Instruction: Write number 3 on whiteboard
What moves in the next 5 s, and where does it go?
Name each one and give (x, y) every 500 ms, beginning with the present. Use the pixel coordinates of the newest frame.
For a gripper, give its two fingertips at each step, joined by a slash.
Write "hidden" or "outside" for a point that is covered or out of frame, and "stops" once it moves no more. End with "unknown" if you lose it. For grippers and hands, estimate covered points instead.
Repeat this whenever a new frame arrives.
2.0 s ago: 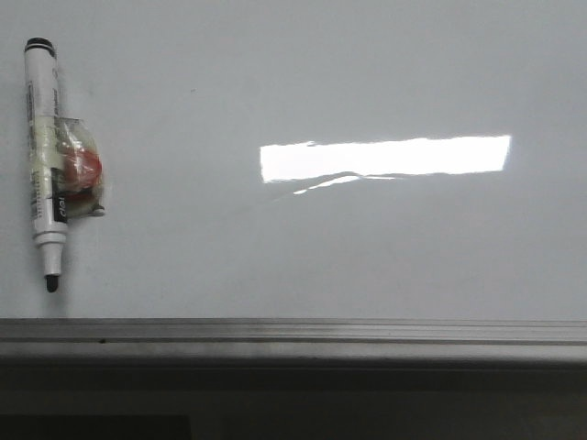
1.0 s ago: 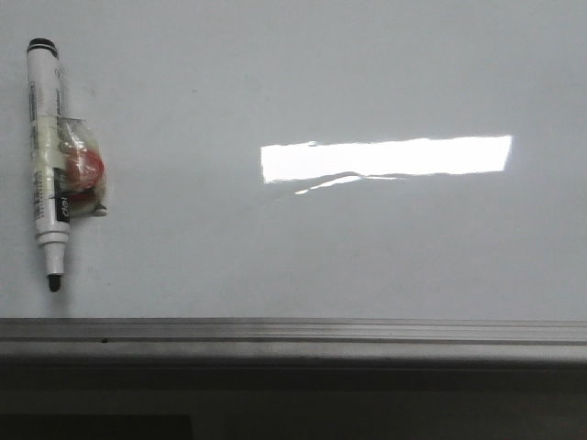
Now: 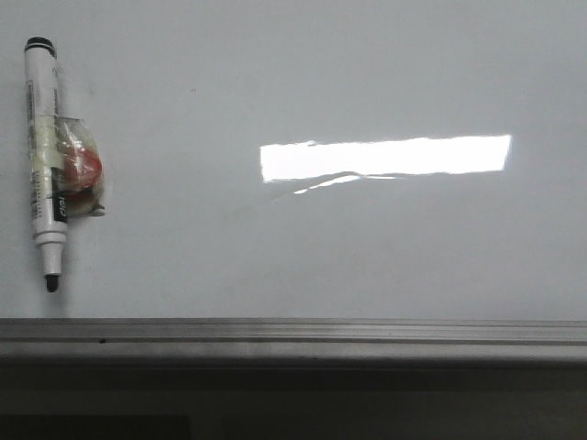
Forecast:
white marker with taped red magnet: (57, 159) (56, 159) (57, 159) (57, 159) (62, 158) (89, 153) (128, 137) (167, 108) (174, 122) (190, 96) (255, 0)
left gripper: outside outside outside outside (41, 179)/(12, 172) (93, 192)/(73, 187) (134, 201)/(114, 184) (162, 199)/(139, 163) (162, 220)/(136, 177) (127, 212)/(105, 167) (0, 183)/(2, 131)
right gripper: outside outside outside outside outside outside outside (424, 67)/(462, 49) (228, 119)/(258, 99) (145, 128)/(172, 110) outside

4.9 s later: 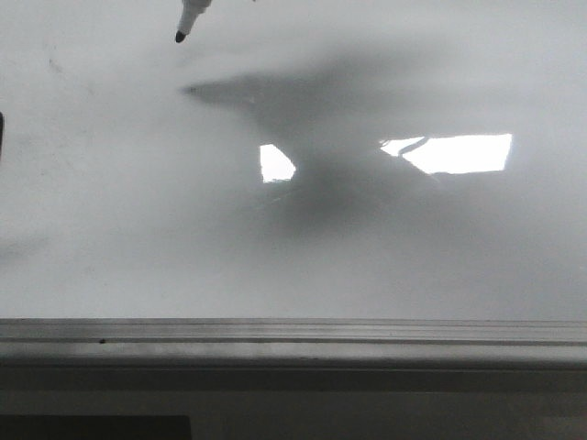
white marker with taped red magnet: (252, 0) (266, 0) (229, 76) (193, 151) (151, 115) (109, 79) (92, 83) (93, 114) (66, 136) (52, 133) (59, 122)
left gripper: (0, 183)/(2, 131) outside outside outside outside (77, 172)/(69, 137) (83, 181)/(72, 156) (94, 194)/(77, 186) (92, 207)/(71, 211) (73, 205)/(51, 211) (55, 152)/(13, 181)
right gripper: outside outside outside (163, 144)/(202, 136) (123, 100)/(160, 92) (82, 57)/(118, 49) outside outside outside outside outside

